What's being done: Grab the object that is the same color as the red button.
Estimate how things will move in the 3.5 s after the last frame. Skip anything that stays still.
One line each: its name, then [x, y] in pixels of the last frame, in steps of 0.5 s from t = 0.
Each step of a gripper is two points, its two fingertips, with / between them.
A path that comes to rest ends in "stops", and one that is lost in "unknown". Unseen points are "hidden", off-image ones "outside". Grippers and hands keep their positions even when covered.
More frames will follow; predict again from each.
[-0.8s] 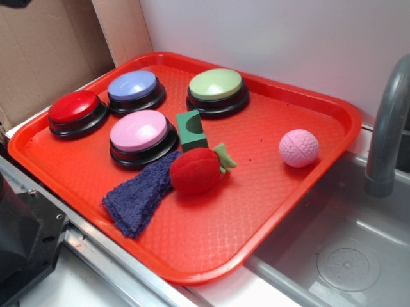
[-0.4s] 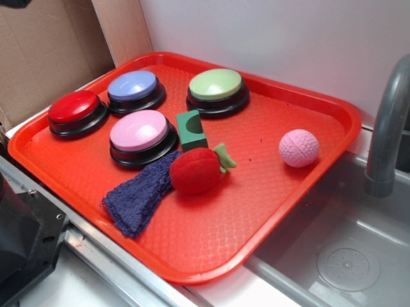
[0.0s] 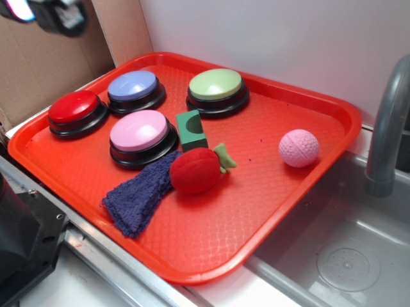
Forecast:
red plush strawberry: [199, 170] [199, 170] [199, 170] [199, 170] [198, 170] [196, 161] [190, 123] [151, 55]
robot's right gripper: [36, 24]/[72, 32] [116, 75]/[158, 94] [161, 121]/[201, 143] [170, 156]/[208, 185] [173, 173]/[210, 202] [178, 175]/[204, 195] [170, 138]/[195, 149] [119, 55]/[146, 57]

